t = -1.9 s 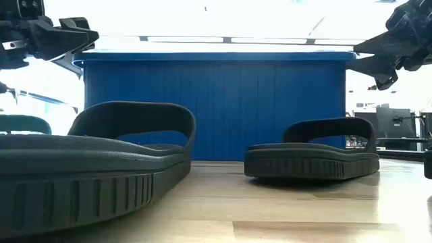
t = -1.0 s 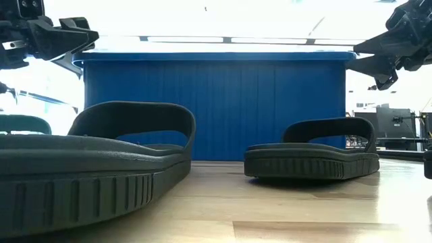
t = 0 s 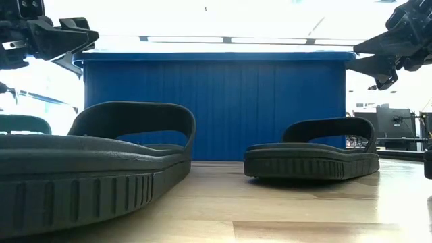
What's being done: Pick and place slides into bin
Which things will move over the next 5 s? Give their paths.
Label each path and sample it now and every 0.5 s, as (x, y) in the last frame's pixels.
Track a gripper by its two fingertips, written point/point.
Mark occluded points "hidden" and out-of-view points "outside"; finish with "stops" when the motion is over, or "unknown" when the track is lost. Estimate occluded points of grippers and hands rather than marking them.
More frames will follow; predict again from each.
robot's left gripper: (96, 25)/(88, 26) (96, 25)/(88, 26) (96, 25)/(88, 26) (96, 25)/(88, 26) (96, 25)/(88, 26) (96, 25)/(88, 26) (96, 25)/(88, 26) (96, 25)/(88, 26) (96, 24)/(88, 26) (104, 8)/(99, 10) outside

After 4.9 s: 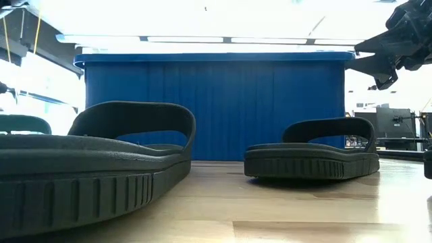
black slide sandal: (313, 151) (313, 151) (313, 151) (313, 151) (313, 151) (313, 153) (321, 153) (324, 152) (323, 151) (319, 151) (315, 152)
robot's right gripper: (354, 46)/(345, 62) (349, 46)/(342, 61) outside outside (300, 17)/(300, 52) (359, 132)/(359, 126) (363, 133)/(362, 128) (353, 131)/(352, 126) (323, 128)/(324, 122) (317, 127)/(318, 121) (317, 137)/(317, 131)

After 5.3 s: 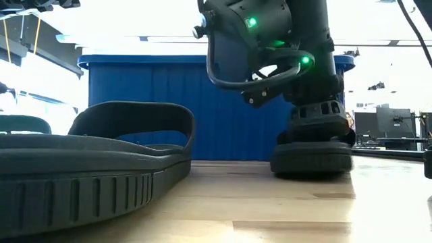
black slide sandal: (313, 153) (257, 89) (220, 29) (184, 7) (165, 7) (174, 37) hidden hidden hidden hidden hidden
robot's right gripper: (319, 150)/(319, 149) (285, 109)/(285, 109) (251, 7)/(251, 7) outside outside (182, 34)/(182, 34) (185, 73)/(185, 73) (193, 103)/(193, 103) (190, 111)/(190, 111) (187, 121)/(188, 121) (180, 111)/(187, 110)

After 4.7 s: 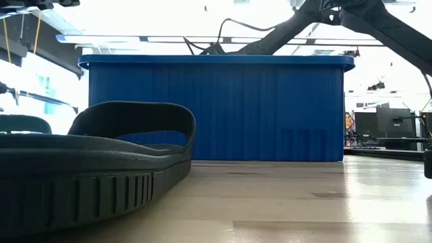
robot's right gripper: (186, 122)/(190, 121) (172, 91)/(180, 92) (147, 29)/(153, 33) (141, 17)/(146, 26) (213, 29)/(221, 38) (301, 42)/(308, 51) (418, 102)/(419, 98) outside outside outside outside

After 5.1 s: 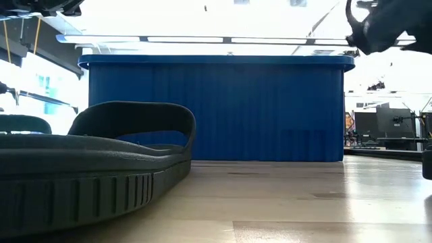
black slide sandal: (428, 165) (428, 164) (428, 158) (429, 148) (429, 139) (343, 78) (230, 1) (240, 28) hidden hidden hidden
robot's right gripper: outside outside outside outside outside (351, 64)/(351, 64) outside (243, 34)/(243, 34) (222, 90)/(222, 90) (219, 118)/(220, 117) (212, 122)/(219, 118)

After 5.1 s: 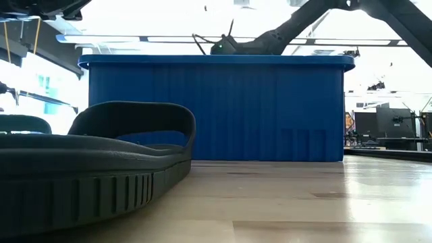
black slide sandal: hidden (173, 71) (171, 52) hidden hidden hidden hidden hidden hidden hidden hidden
robot's left gripper: outside outside outside (100, 25)/(91, 19) (97, 28)/(89, 23) (67, 38)/(58, 30) (38, 51)/(27, 46) (12, 88)/outside (9, 98)/outside (16, 101)/(2, 105) (33, 107)/(20, 112)
robot's right gripper: (208, 118)/(217, 114) (179, 80)/(189, 77) (162, 34)/(172, 32) (192, 61)/(200, 58) (199, 113)/(207, 111) (182, 85)/(188, 84) (165, 53)/(171, 52) (180, 59)/(185, 55) stops

